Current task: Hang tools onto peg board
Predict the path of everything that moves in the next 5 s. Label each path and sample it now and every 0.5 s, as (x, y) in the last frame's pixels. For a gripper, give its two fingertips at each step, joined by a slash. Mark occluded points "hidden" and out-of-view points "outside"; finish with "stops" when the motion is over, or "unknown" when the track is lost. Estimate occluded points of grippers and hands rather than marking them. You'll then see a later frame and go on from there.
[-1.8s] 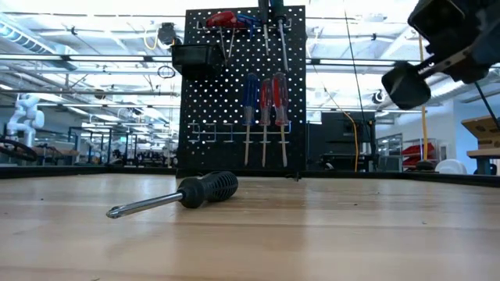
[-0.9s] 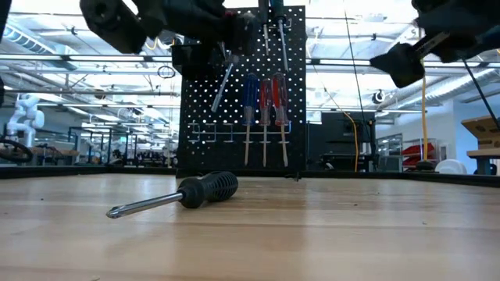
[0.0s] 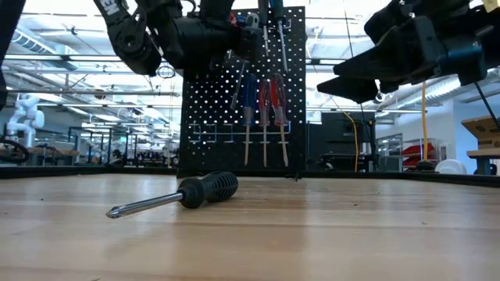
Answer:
gray and black screwdriver: (244, 61) (243, 72) (241, 73) (244, 66) (247, 55) (243, 44) (238, 43) (241, 39) (244, 41) (247, 43) (242, 59)
robot's left gripper: (247, 34)/(256, 36) (249, 44)/(257, 48) (249, 43)/(257, 49) (249, 43)/(257, 48) (258, 18)/(267, 24) (250, 16)/(259, 23) (255, 6)/(263, 17) (258, 2)/(265, 13) (249, 8)/(261, 23) outside outside
robot's right gripper: (331, 73)/(316, 89) (333, 84)/(306, 100) (321, 112)/(297, 120) (321, 114)/(297, 122) (322, 58)/(298, 77) outside/(293, 22) outside/(272, 9) outside/(272, 11) (267, 4)/(271, 10) (265, 3)/(271, 8) (250, 23)/(255, 26)

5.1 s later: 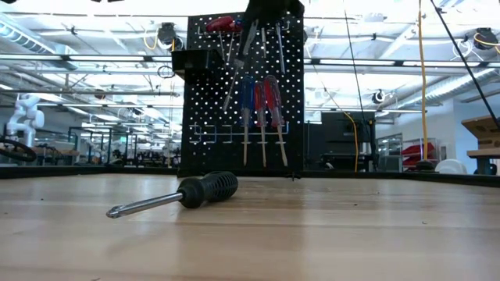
gray and black screwdriver: (240, 62) (240, 78) (240, 85) (240, 86) (240, 87) (240, 87) (240, 87) (240, 87) (244, 91) (241, 99) (237, 109)
robot's left gripper: outside outside (152, 0)/outside outside (171, 41)/(176, 36) (179, 41)/(177, 33) (185, 41)/(182, 33) (196, 49)/(193, 41) (199, 46)/(195, 36) stops
robot's right gripper: (246, 26)/(251, 29) (241, 47)/(247, 48) (245, 55)/(250, 57) (246, 56)/(251, 58) (245, 55)/(250, 57) (245, 56)/(250, 58) (246, 57)/(251, 59) (246, 57)/(251, 59) (249, 60)/(254, 62) (250, 63)/(255, 66) (245, 61)/(258, 68)

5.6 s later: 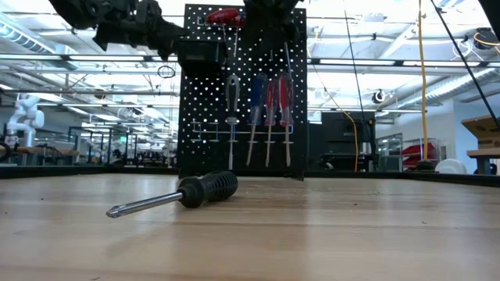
robot's left gripper: (192, 41)/(188, 31) (170, 44)/(173, 38) (155, 19)/(152, 8) outside outside outside outside (137, 9)/outside (136, 12)/outside stops
robot's right gripper: (244, 47)/(257, 57) (252, 51)/(265, 57) (249, 31)/(260, 42) (219, 24)/(242, 51) (202, 53)/(247, 85) (53, 101)/(122, 144) outside/(67, 119) outside/(31, 129) outside/(13, 171) (25, 161)/(98, 143) outside/(73, 165)

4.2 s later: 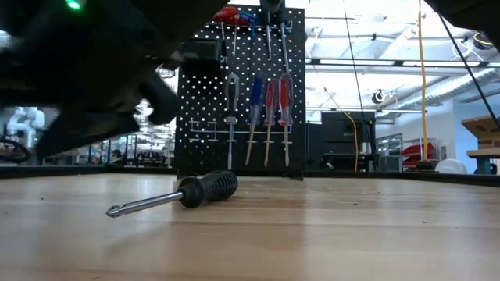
gray and black screwdriver: hidden hidden (108, 198) hidden hidden hidden hidden (266, 0) (262, 0) (260, 0) (240, 0)
black ribbed screwdriver: (184, 194) (187, 193) (189, 193) (191, 193) (193, 194) (195, 194) (189, 200) (184, 205) stops
robot's left gripper: (136, 12)/outside (136, 13)/outside (134, 20)/(126, 0) (139, 11)/outside (134, 5)/outside outside (157, 14)/outside outside outside outside outside
robot's right gripper: outside/(54, 164) outside/(76, 103) (40, 209)/(122, 194) (72, 179)/(88, 176) (128, 3)/(137, 9) outside outside outside outside outside outside

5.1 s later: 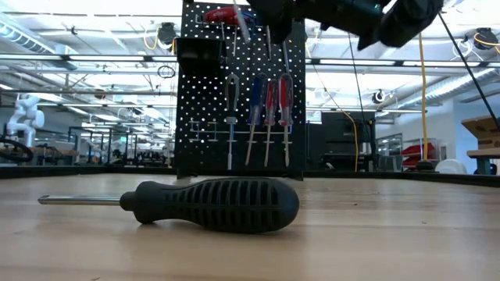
gray and black screwdriver: (234, 0) (195, 17) (212, 41) (216, 46) (220, 53) (221, 62) (224, 73) (227, 81) (229, 75) stops
robot's left gripper: outside outside (240, 19)/(238, 11) (242, 16)/(241, 8) (242, 22)/(242, 11) (208, 23)/(208, 13) (178, 22)/(180, 11) (176, 29)/(177, 19) stops
robot's right gripper: outside outside outside/(231, 4) outside/(228, 4) outside/(228, 1) outside/(241, 2) (223, 24)/(227, 26) (231, 36)/(237, 39) (237, 30)/(242, 33) (239, 30)/(244, 33) (233, 35)/(238, 37)

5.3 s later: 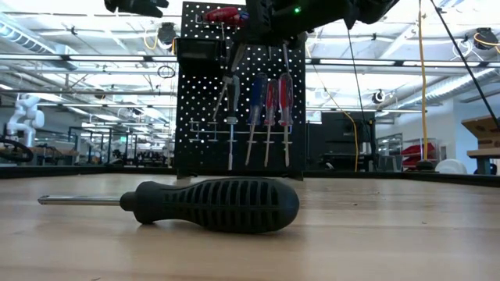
gray and black screwdriver: (231, 121) (232, 122) (232, 122) (232, 122) (233, 122) (236, 121) (240, 120) stops
gray and black screwdriver: (229, 76) (230, 76) (230, 74) (230, 77) (231, 79) (234, 80) (238, 77) (239, 77) (240, 80) (239, 83) (237, 87)
robot's left gripper: (163, 15)/(168, 8) (155, 20)/(161, 13) (160, 32)/(166, 26) (163, 34)/(169, 30) (184, 53)/(185, 44) (191, 53)/(189, 40) (193, 51)/(191, 37) (195, 49)/(193, 36) stops
robot's right gripper: (235, 39)/(240, 41) (233, 34)/(239, 36) (234, 32)/(239, 34) (235, 38)/(241, 39) (236, 39)/(241, 41) (237, 44)/(242, 46) (246, 35)/(251, 39) (246, 40)/(251, 43) (246, 45)/(251, 49) (246, 42)/(251, 46) (242, 53)/(246, 56)

